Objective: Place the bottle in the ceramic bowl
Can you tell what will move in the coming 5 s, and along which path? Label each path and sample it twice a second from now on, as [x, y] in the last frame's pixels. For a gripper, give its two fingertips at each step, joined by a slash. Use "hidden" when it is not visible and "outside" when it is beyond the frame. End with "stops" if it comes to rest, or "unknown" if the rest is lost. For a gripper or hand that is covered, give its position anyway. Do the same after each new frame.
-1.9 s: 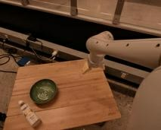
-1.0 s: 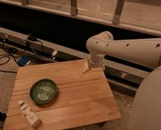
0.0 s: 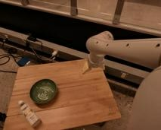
robot's right gripper: [84, 74]/[101, 70] [81, 74]/[97, 68] [61, 75]/[76, 66] [54, 77]/[69, 68] [53, 77]/[68, 67] [47, 86]/[62, 73] [39, 98]/[53, 83] [34, 103]/[49, 87] [34, 103]/[48, 87] [25, 117]/[39, 96] [21, 128]/[34, 105]

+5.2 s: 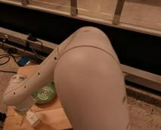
small white-labelled bottle: [30, 115] [29, 115] [29, 115] [29, 115] [28, 115] [26, 117] [23, 119] [23, 118] [22, 116] [30, 99] [35, 92]
robot's right gripper: [20, 127]/[33, 105] [19, 127]/[32, 106] [19, 127]/[31, 106] outside/[31, 110] outside/[30, 111] [18, 128]/[27, 115] [22, 123]/[24, 121] [22, 122]/[23, 121] [22, 119]/[23, 117] [29, 102]/[30, 101] [41, 87]/[42, 85]

